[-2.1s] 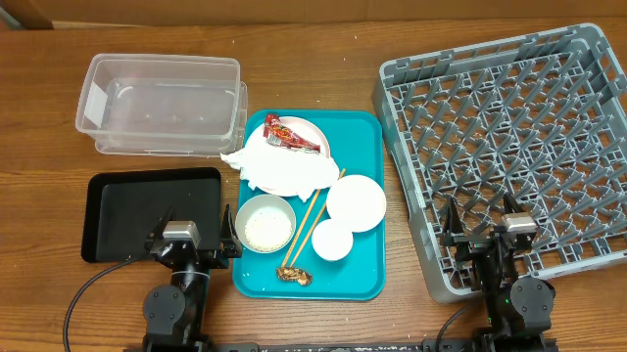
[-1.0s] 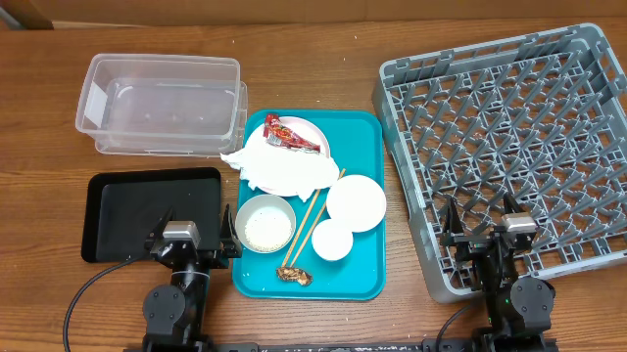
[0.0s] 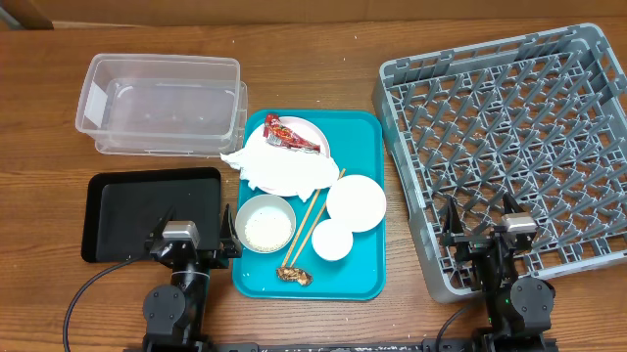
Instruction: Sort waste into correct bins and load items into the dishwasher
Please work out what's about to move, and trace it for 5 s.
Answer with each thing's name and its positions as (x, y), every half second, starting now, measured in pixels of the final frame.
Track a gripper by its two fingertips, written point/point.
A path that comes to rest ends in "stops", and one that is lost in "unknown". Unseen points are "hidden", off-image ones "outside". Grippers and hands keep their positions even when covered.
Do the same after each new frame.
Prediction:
crumpled white napkin: (263, 164) (263, 164) (263, 164) (263, 164) (261, 163) (257, 152) (241, 126) (207, 107) stops
red foil wrapper: (288, 136) (288, 136) (288, 136) (288, 136) (289, 139) (290, 149) (288, 150) (288, 150) (287, 150) (277, 150) hidden
large pale plate: (287, 156) (287, 156) (287, 156) (287, 156) (289, 160) (295, 171) stops
robot's left gripper: (175, 207)/(226, 206) (172, 205)/(225, 202) (194, 168)/(244, 166) (235, 171)/(268, 169) (247, 174)/(257, 173) (248, 163)/(250, 163) (236, 113)/(236, 113) (186, 96)/(218, 91) (268, 119)/(298, 139) (274, 158)/(275, 158) (184, 83)/(208, 85)
robot's right gripper: (448, 203)/(503, 198) (457, 203)/(512, 203) (456, 186)/(514, 192) (456, 187)/(514, 193) (456, 189)/(514, 194) stops

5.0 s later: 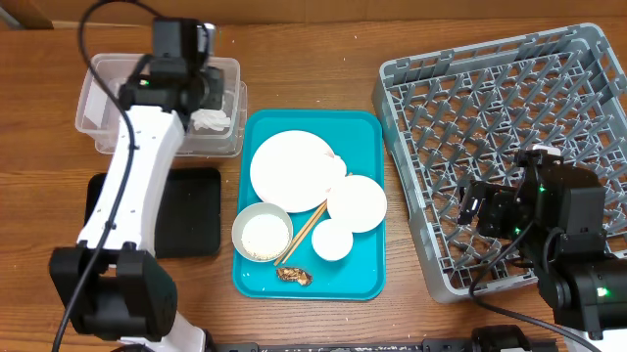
crumpled white napkin: (315, 179) (315, 179) (314, 179) (292, 163) (208, 102) (210, 109) stops
light grey bowl: (262, 232) (262, 232) (262, 232) (262, 232) (262, 232) (262, 232) (262, 232) (262, 231) (259, 226) (232, 209) (178, 188)
white rice: (265, 237) (265, 237) (265, 237) (265, 237) (265, 237) (265, 237) (265, 237) (265, 236) (261, 232) (232, 215) (175, 198)
robot's left gripper: (193, 82)/(207, 84) (260, 116)/(293, 124) (304, 167)/(318, 172) (293, 162)/(293, 162) (177, 96)/(193, 95) (173, 104)/(196, 102) (215, 136)/(240, 137) (280, 210)/(299, 211) (291, 233)/(292, 233) (263, 208)/(263, 208) (186, 171)/(186, 171)

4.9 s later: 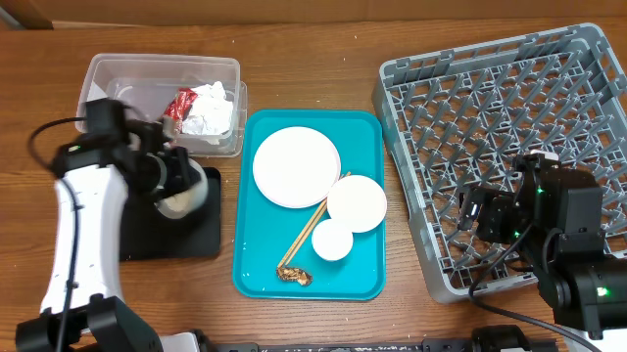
light grey bowl: (179, 189) (171, 185) (163, 180) (156, 176) (154, 171) (152, 171) (152, 177) (151, 178) (191, 178) (235, 180) (251, 204)
white rice: (176, 197) (171, 205) (165, 213) (160, 219) stops
robot's left gripper: (202, 180)/(202, 180) (166, 174)/(167, 174) (166, 175)/(166, 175) (162, 175)/(162, 175) (159, 171)/(159, 171) (157, 165)/(157, 165) (157, 170)/(157, 170) (157, 171)/(157, 171) (167, 168)/(167, 168) (246, 179)/(246, 179) (293, 227)/(293, 227)

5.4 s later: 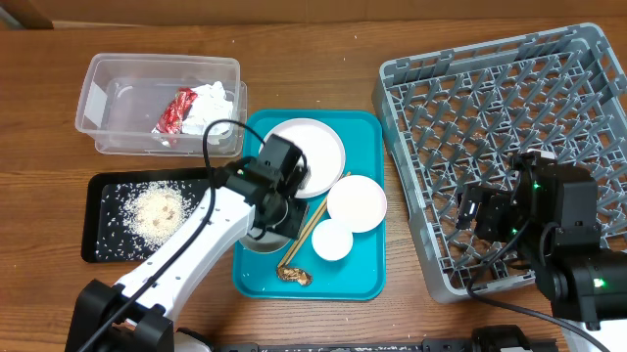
white cup: (332, 240) (332, 240) (328, 241) (333, 208) (345, 170) (358, 168) (368, 172) (369, 173) (371, 173) (429, 151) (557, 167)
robot's left gripper: (281, 219)/(302, 225) (304, 216)/(323, 223) (308, 239)/(316, 242) (313, 239)/(313, 239) (325, 165)/(325, 165) (334, 166)/(334, 166) (349, 171)/(350, 171) (350, 171)/(350, 171) (341, 174)/(350, 173) (274, 180)/(295, 178) (248, 178)/(273, 177)
robot's right gripper: (454, 200)/(511, 206) (454, 200)/(511, 206) (454, 200)/(511, 207) (461, 202)/(519, 212) (390, 201)/(425, 192) (371, 195)/(382, 174) (369, 197)/(375, 175) (370, 193)/(374, 177) (370, 190)/(377, 176) (414, 170)/(440, 171) (559, 169)/(588, 193)

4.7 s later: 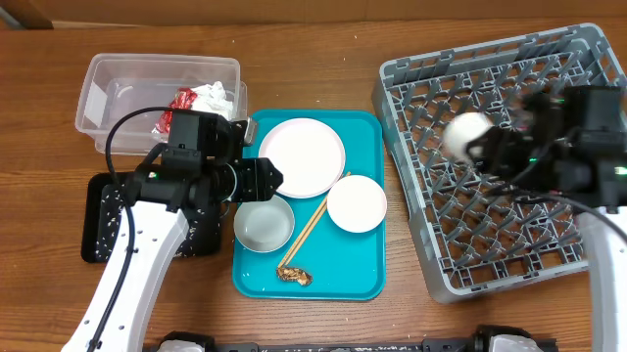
white cup: (467, 137) (589, 182) (594, 203) (582, 199) stops
small pink bowl: (357, 203) (357, 203) (357, 203) (357, 203) (357, 203) (357, 203) (357, 203) (356, 203) (355, 203) (366, 183) (433, 119)
robot's left gripper: (256, 179)/(280, 178) (247, 178)/(272, 177) (246, 179)/(272, 178) (246, 179)/(272, 178) (242, 183)/(271, 181) (236, 187)/(267, 184) stops
robot's right gripper: (470, 155)/(500, 165) (598, 190)/(623, 218) (600, 197)/(624, 227) (589, 187)/(620, 228) (500, 152)/(530, 176) (382, 174)/(419, 176) (363, 212)/(398, 213) (373, 218)/(390, 219) (373, 218)/(386, 219) (384, 222)/(384, 222) (483, 123)/(483, 124)

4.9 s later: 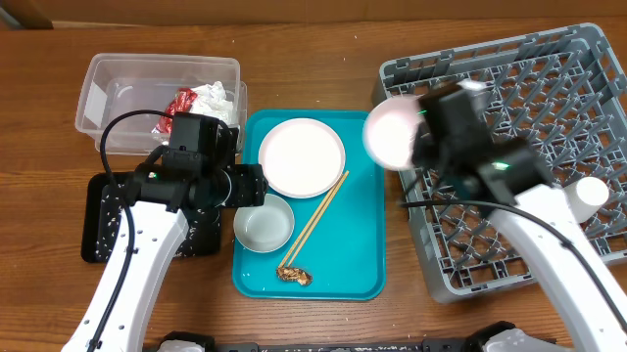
small pink bowl: (397, 133) (579, 61) hidden (592, 83) (582, 72) (549, 66) (516, 61) (510, 60) stops
robot's right gripper: (443, 140)/(443, 140) (625, 89)/outside outside (602, 111)/(602, 111) (614, 98)/(614, 98) (582, 113)/(593, 115) (599, 103)/(599, 103) (537, 77)/(557, 83) (540, 81)/(552, 94) (532, 81)/(542, 94) (529, 82)/(539, 95)

